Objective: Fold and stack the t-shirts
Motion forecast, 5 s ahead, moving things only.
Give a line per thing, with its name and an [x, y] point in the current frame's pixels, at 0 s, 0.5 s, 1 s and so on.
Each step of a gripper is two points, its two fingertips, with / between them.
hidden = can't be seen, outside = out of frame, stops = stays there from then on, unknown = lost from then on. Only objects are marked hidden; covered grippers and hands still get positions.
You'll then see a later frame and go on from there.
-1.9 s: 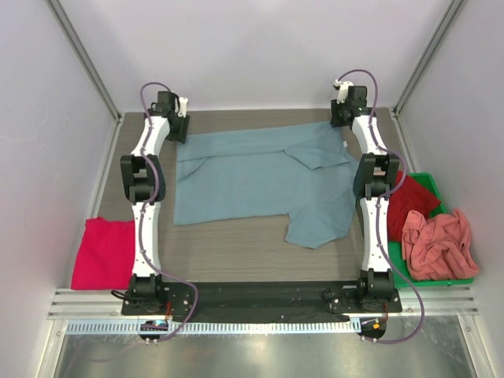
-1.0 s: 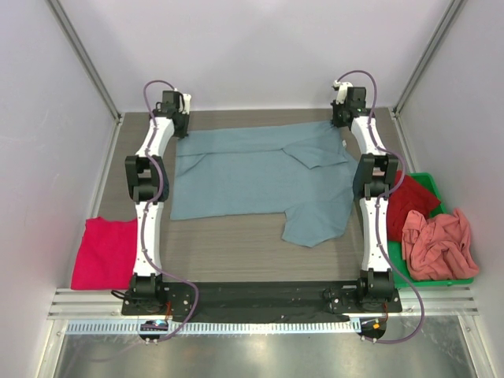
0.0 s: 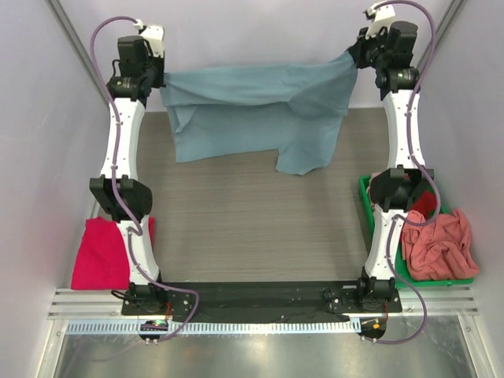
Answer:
blue-grey t-shirt: [263, 113] [265, 101] [270, 122] [271, 184] [270, 183] [269, 175] stops
robot's left gripper: [160, 74]/[160, 74] [131, 42]/[131, 42] [89, 30]/[89, 30] [160, 114]/[160, 114] [179, 142]/[179, 142] [169, 128]/[172, 129] [149, 97]/[164, 100] [177, 189]/[178, 190] [180, 200]/[181, 201] [180, 209]/[181, 210] [177, 205]/[180, 206]
robot's right gripper: [352, 50]/[352, 50] [380, 32]/[380, 32] [441, 15]/[441, 15] [366, 85]/[366, 85] [335, 129]/[335, 129] [332, 112]/[347, 108] [350, 87]/[372, 81] [331, 167]/[345, 159] [332, 191]/[343, 180] [337, 213]/[343, 198] [344, 240]/[341, 221]

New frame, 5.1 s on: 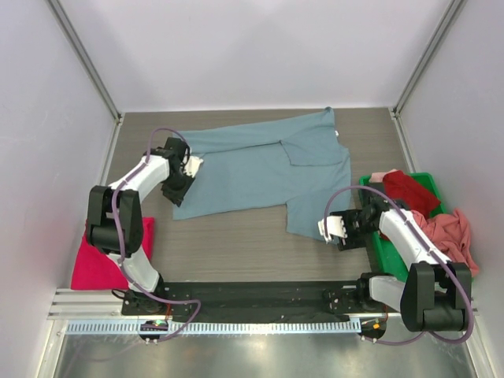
blue-grey t-shirt: [269, 172] [269, 172] [269, 172] [269, 172] [269, 172] [265, 164] [265, 159] [265, 153] stops
robot's left gripper: [177, 204]/[180, 205] [174, 203]/[177, 205] [172, 209]/[174, 211] [176, 216]/[180, 220] [177, 218]/[178, 219] [175, 205]/[175, 205] [178, 178]/[178, 178] [176, 158]/[176, 158] [176, 156]/[176, 156] [170, 144]/[174, 146] [172, 170]/[175, 174]
robot's right gripper: [344, 243]/[340, 225] [342, 246]/[337, 235] [340, 238]/[340, 238] [340, 238]/[340, 238] [340, 238]/[340, 238] [339, 181]/[339, 181] [332, 147]/[332, 147] [329, 117]/[329, 117] [324, 106]/[324, 106] [324, 105]/[334, 98] [325, 121]/[338, 115]

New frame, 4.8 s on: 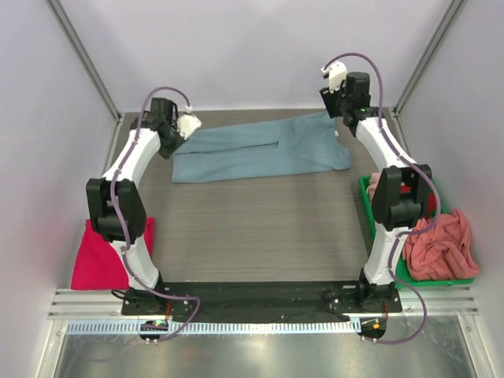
blue-grey t-shirt: [265, 150] [265, 150] [265, 150] [265, 150] [265, 150] [265, 150] [265, 150] [265, 150] [264, 151] [263, 162] [261, 175]
robot's left gripper: [165, 151]/[169, 155] [175, 174]/[178, 178] [177, 169]/[180, 174] [181, 168]/[183, 171] [184, 176]/[186, 181] [182, 191]/[182, 191] [186, 185]/[188, 190] [182, 171]/[185, 178] [183, 182]/[183, 182] [189, 211]/[189, 211] [219, 243]/[219, 243]
robot's right gripper: [329, 106]/[342, 100] [324, 153]/[334, 148] [325, 159]/[335, 154] [325, 159]/[336, 154] [326, 158]/[336, 154] [325, 158]/[335, 153] [325, 154]/[335, 149] [325, 154]/[335, 149] [324, 155]/[334, 150] [323, 143]/[332, 138] [299, 127]/[308, 122]

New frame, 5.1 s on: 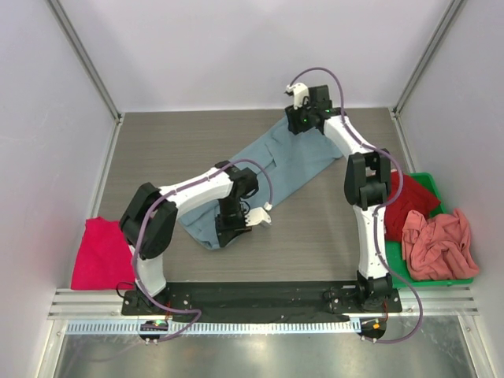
blue-grey t-shirt: [260, 180] [258, 182] [257, 182] [257, 182] [257, 181] [256, 181] [256, 181] [257, 183] [259, 188] [261, 194] [260, 194]
robot's left gripper: [223, 246]/[223, 247] [221, 244]/[223, 249] [211, 235]/[214, 239] [211, 235]/[214, 238] [212, 234]/[215, 237] [214, 229]/[218, 235] [220, 241]/[223, 248] [219, 244]/[221, 250] [229, 260]/[231, 265] [263, 225]/[265, 232] [211, 212]/[214, 218]
robot's right gripper: [289, 129]/[296, 125] [272, 141]/[279, 136] [265, 149]/[272, 145] [269, 148]/[271, 146] [263, 149]/[264, 148] [257, 148]/[262, 143] [263, 134]/[270, 128] [268, 140]/[275, 133] [289, 135]/[296, 130] [299, 141]/[307, 137] [300, 149]/[307, 145]

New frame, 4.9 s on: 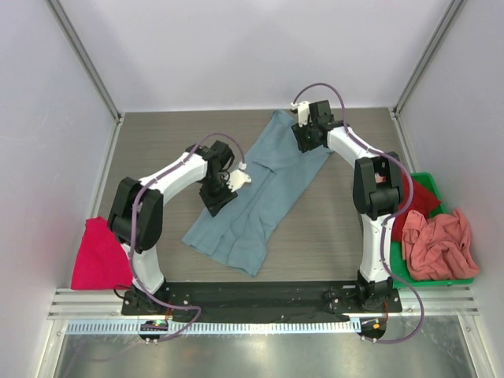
blue-grey t-shirt: [260, 194] [260, 194] [262, 190] [264, 189] [265, 190] [265, 190] [265, 190] [265, 190] [265, 190] [263, 182] [262, 169]
robot's left gripper: [212, 210]/[215, 215] [210, 220]/[213, 225] [223, 229]/[226, 234] [239, 239]/[242, 245] [225, 193]/[239, 207] [208, 226]/[225, 221] [215, 245]/[229, 239] [221, 253]/[233, 248] [229, 256]/[238, 253] [234, 250]/[234, 250] [239, 210]/[239, 210]
robot's right gripper: [299, 149]/[307, 145] [298, 152]/[305, 148] [281, 137]/[287, 132] [266, 135]/[273, 130] [290, 127]/[300, 124] [310, 200]/[318, 204] [307, 238]/[316, 243] [303, 251]/[312, 255] [301, 252]/[308, 256] [301, 248]/[301, 248] [297, 203]/[297, 203]

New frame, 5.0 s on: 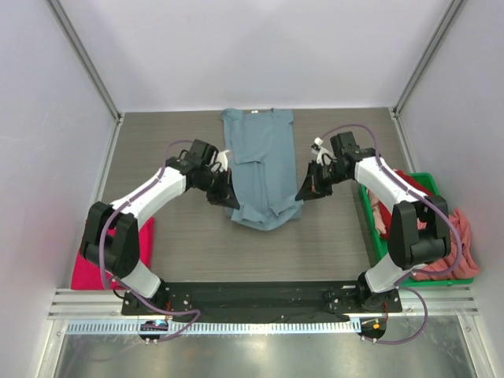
blue-grey t-shirt: [261, 169] [260, 160] [260, 156] [259, 155] [259, 155] [259, 155] [259, 155] [259, 155] [259, 156] [263, 161] [265, 161]
robot's left gripper: [238, 207]/[239, 206] [235, 175]/[235, 175] [232, 165]/[232, 165] [226, 157]/[232, 156] [204, 155]/[221, 153] [221, 203]/[234, 196] [225, 199]/[236, 192] [228, 200]/[234, 196] [230, 197]/[230, 197] [230, 183]/[230, 182] [233, 164]/[233, 164]
robot's right gripper: [297, 200]/[297, 200] [290, 170]/[290, 170] [286, 158]/[286, 158] [282, 152]/[287, 153] [303, 149]/[312, 150] [296, 189]/[304, 193] [295, 196]/[302, 201] [292, 195]/[296, 199] [294, 196]/[294, 196] [297, 191]/[297, 191] [297, 172]/[297, 172]

